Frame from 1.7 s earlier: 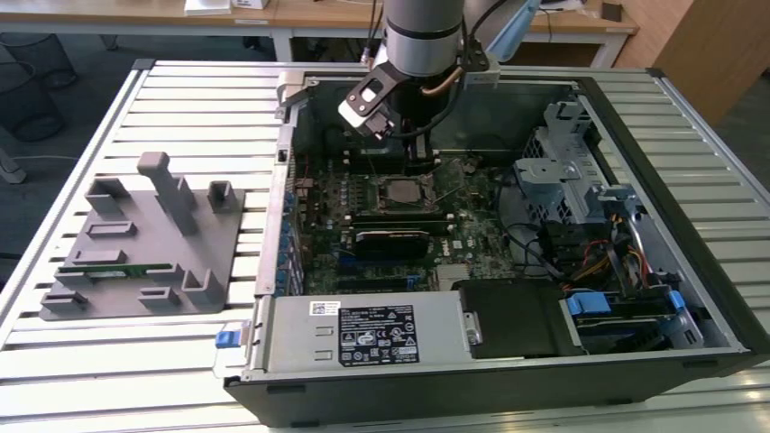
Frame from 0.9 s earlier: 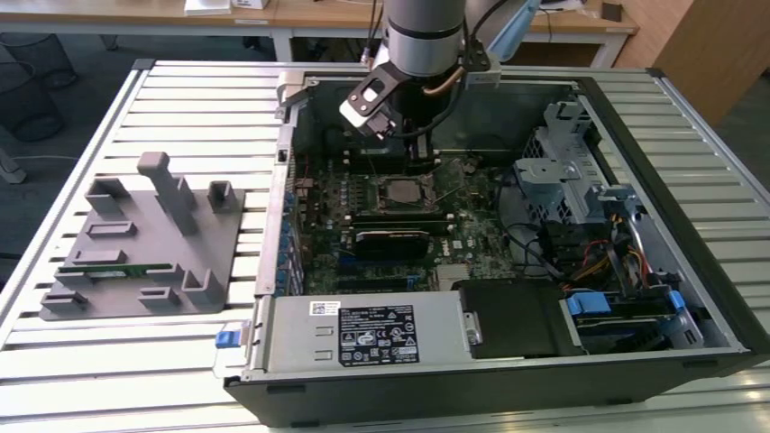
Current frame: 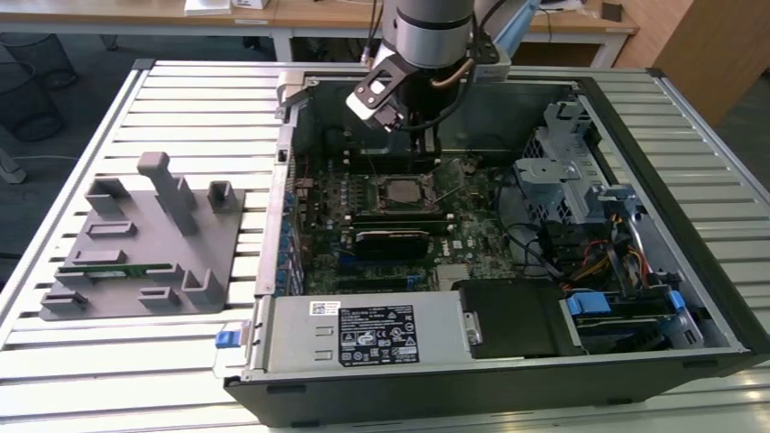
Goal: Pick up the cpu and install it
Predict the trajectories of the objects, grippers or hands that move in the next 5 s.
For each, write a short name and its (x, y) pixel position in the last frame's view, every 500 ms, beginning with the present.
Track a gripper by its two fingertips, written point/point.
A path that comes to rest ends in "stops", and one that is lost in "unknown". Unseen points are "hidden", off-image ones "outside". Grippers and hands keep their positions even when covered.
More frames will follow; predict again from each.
gripper: (416, 175)/(416, 175) (417, 172)/(417, 171) (417, 173)/(417, 172) (418, 175)/(418, 174) (428, 175)/(428, 175) (437, 174)/(437, 174) (438, 168)/(438, 168) (443, 167)/(443, 167) (458, 167)/(458, 167) (470, 168)/(470, 167) (474, 169)/(474, 169)

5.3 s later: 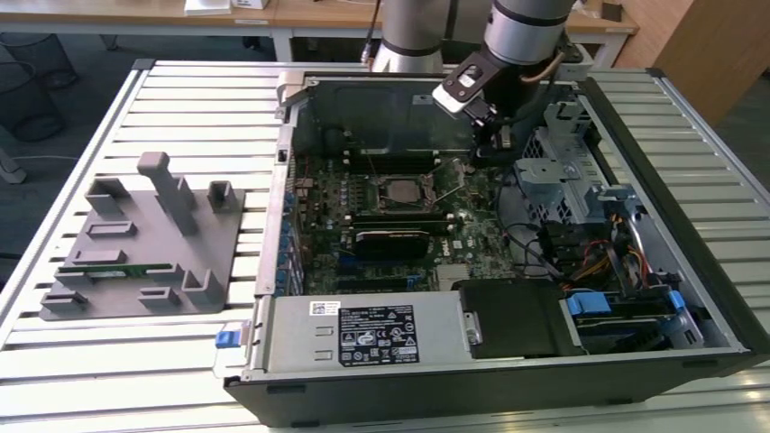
metal CPU socket retention plate: (448, 179) (447, 179) (446, 179) (446, 178) (444, 177) (440, 176) (436, 174) (430, 173) (416, 182) (403, 190) (403, 190)
gripper: (474, 171)/(474, 171) (473, 175)/(473, 175) (472, 178)/(472, 178) (468, 178)/(468, 178) (463, 178)/(463, 178) (457, 178)/(457, 178) (451, 178)/(451, 178) (443, 178)/(443, 178) (435, 178)/(435, 178) (427, 178)/(427, 178) (414, 182)/(414, 181)

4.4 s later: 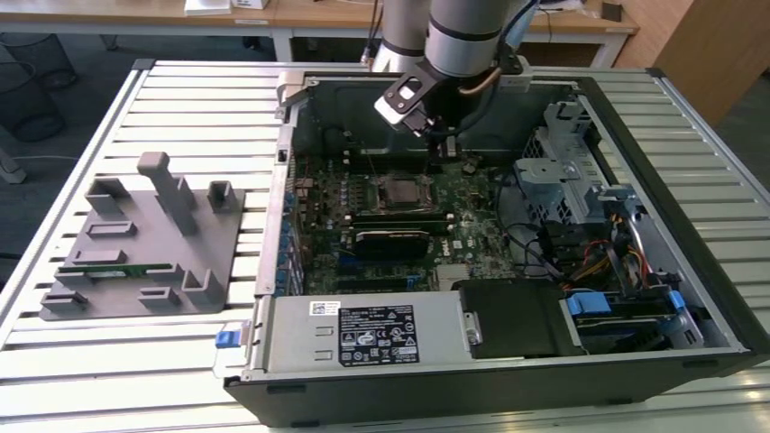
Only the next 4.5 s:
gripper: (429, 178)/(429, 178) (417, 181)/(416, 181) (404, 184)/(404, 184) (397, 187)/(396, 187) (394, 189)/(394, 189) (393, 192)/(392, 192) stops

